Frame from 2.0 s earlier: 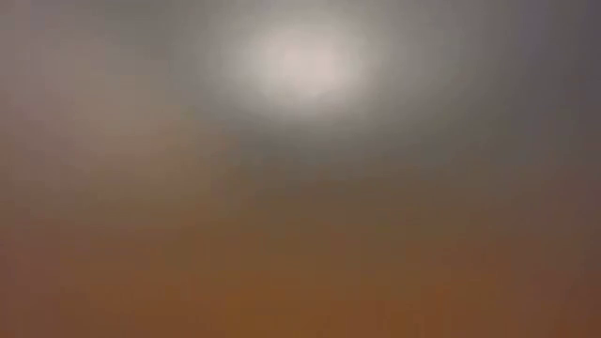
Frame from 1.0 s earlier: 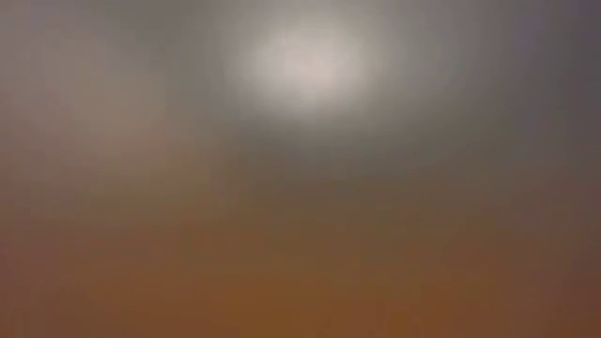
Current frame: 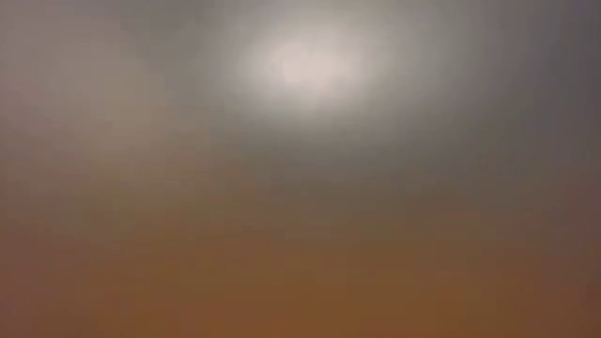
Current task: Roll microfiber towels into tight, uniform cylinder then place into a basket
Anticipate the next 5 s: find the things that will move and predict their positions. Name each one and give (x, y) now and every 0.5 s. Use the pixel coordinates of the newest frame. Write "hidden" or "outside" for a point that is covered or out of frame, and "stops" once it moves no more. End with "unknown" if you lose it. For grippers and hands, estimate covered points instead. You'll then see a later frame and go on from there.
green microfiber towel: hidden hidden hidden hidden (308, 92) (307, 90) (306, 93) (305, 98) (304, 100) (303, 102) (301, 103)

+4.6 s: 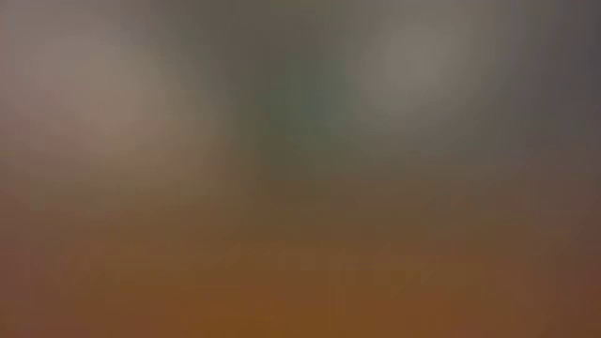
green microfiber towel: (302, 103) (300, 103) (300, 111) (301, 112) (302, 114) (302, 113) (304, 101) (311, 105) (316, 112) (316, 118) (317, 126)

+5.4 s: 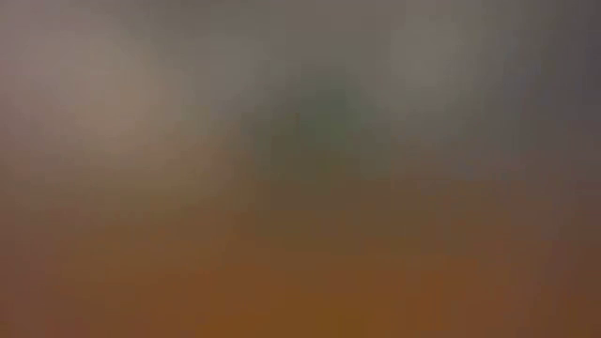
green microfiber towel: (317, 126) (317, 139) (317, 141) (317, 118) (307, 135) (313, 145) (307, 142) (289, 122) hidden hidden hidden

